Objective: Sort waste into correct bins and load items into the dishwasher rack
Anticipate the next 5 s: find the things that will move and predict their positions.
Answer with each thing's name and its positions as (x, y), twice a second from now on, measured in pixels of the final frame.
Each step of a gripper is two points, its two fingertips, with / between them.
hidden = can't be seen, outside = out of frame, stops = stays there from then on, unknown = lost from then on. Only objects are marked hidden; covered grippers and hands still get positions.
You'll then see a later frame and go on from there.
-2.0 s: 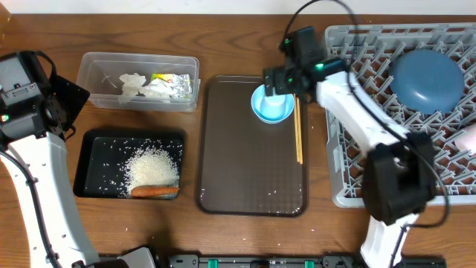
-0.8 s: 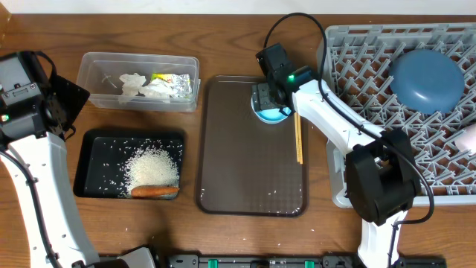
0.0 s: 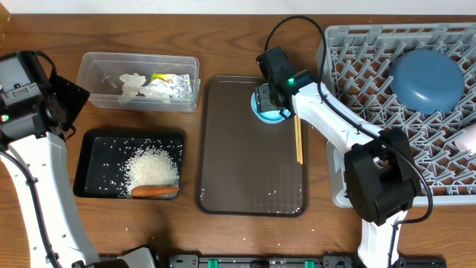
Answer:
light blue cup: (273, 101) (275, 99) (356, 100) (410, 108) (424, 126) (424, 133) stops
light blue bowl: (272, 103) (272, 103) (272, 103) (272, 103) (272, 103) (272, 103) (272, 103) (272, 103) (274, 106) (277, 111) (284, 114)
robot's right gripper: (263, 100)/(286, 97) (266, 95)/(285, 92) (358, 66)/(382, 72) (433, 101)/(455, 114) (434, 115)/(454, 129) (423, 112)/(450, 134) (356, 69)/(385, 77) (261, 95)/(282, 90) (247, 111)/(265, 107) (253, 118)/(261, 116) (269, 115)/(269, 115)

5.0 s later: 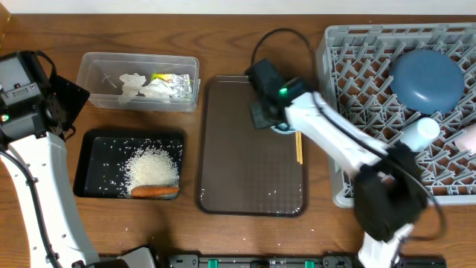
light blue bowl: (284, 114) (357, 130) (363, 132) (369, 140) (385, 138) (394, 139) (389, 130) (380, 124) (382, 128) (386, 134) (387, 137)
robot's right gripper: (269, 115)/(269, 115) (343, 115)/(343, 115) (352, 126)/(352, 126) (368, 131)/(368, 131) (371, 139)/(372, 140) (382, 140)/(382, 140) (379, 126)/(379, 126) (366, 125)/(366, 125) (364, 131)/(364, 131) (364, 150)/(370, 158) (376, 141)/(403, 157)

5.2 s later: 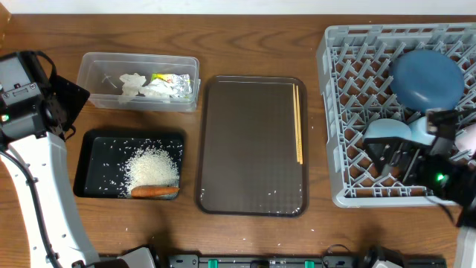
wooden chopstick: (296, 123) (296, 123) (296, 123) (296, 123) (296, 123) (295, 123) (291, 123) (294, 113) (350, 54) hidden hidden
robot's right gripper: (363, 141)/(392, 148) (313, 120)/(341, 120) (278, 123)/(300, 125) (278, 128)/(297, 128) (280, 126)/(299, 127) (278, 128)/(297, 129) (276, 128)/(291, 129) (288, 121)/(288, 121) (355, 71)/(355, 71) (333, 86)/(357, 87) (306, 90)/(330, 91)

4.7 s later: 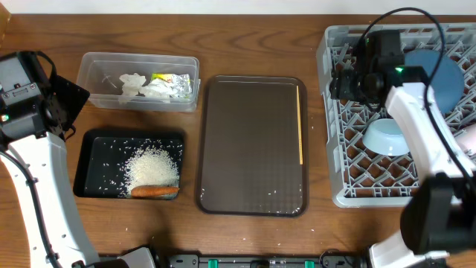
wooden chopstick: (299, 124) (299, 124) (295, 124) (291, 124) (288, 123) (319, 97) (356, 77) (339, 100) stops
robot's right gripper: (330, 87)/(354, 90) (285, 107)/(309, 107) (279, 122)/(301, 123) (279, 125)/(300, 126) (286, 126)/(286, 126) (319, 78)/(319, 78) (357, 75)/(357, 75) (334, 89)/(356, 93) (350, 127)/(373, 132) (345, 188)/(384, 196) (349, 197)/(389, 205)

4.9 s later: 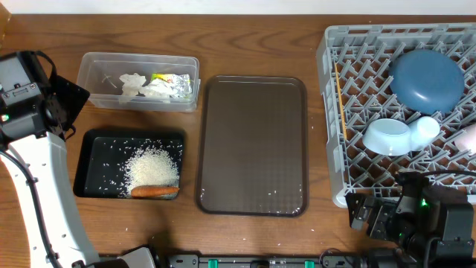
robot's left gripper: (48, 135)/(71, 96) (48, 135)/(71, 96) (48, 135)/(71, 96) (48, 135)/(71, 96) (48, 135)/(71, 96) (48, 135)/(71, 96) (48, 135)/(71, 96) (48, 135)/(71, 96) (48, 135)/(71, 96) (51, 134)/(76, 95) (98, 182)/(126, 150)
robot's right gripper: (348, 196)/(387, 204) (341, 169)/(381, 169) (335, 159)/(371, 155) (340, 154)/(377, 151) (357, 151)/(397, 152) stops

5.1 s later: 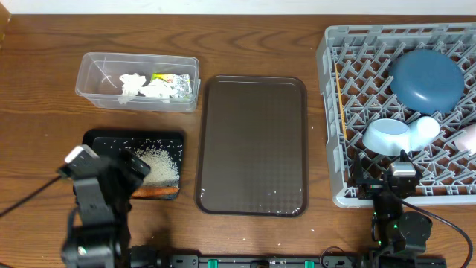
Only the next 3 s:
robot's left gripper: (102, 182)/(131, 152) (122, 167)/(151, 149) (128, 158)/(158, 147) (133, 155)/(168, 149) stops

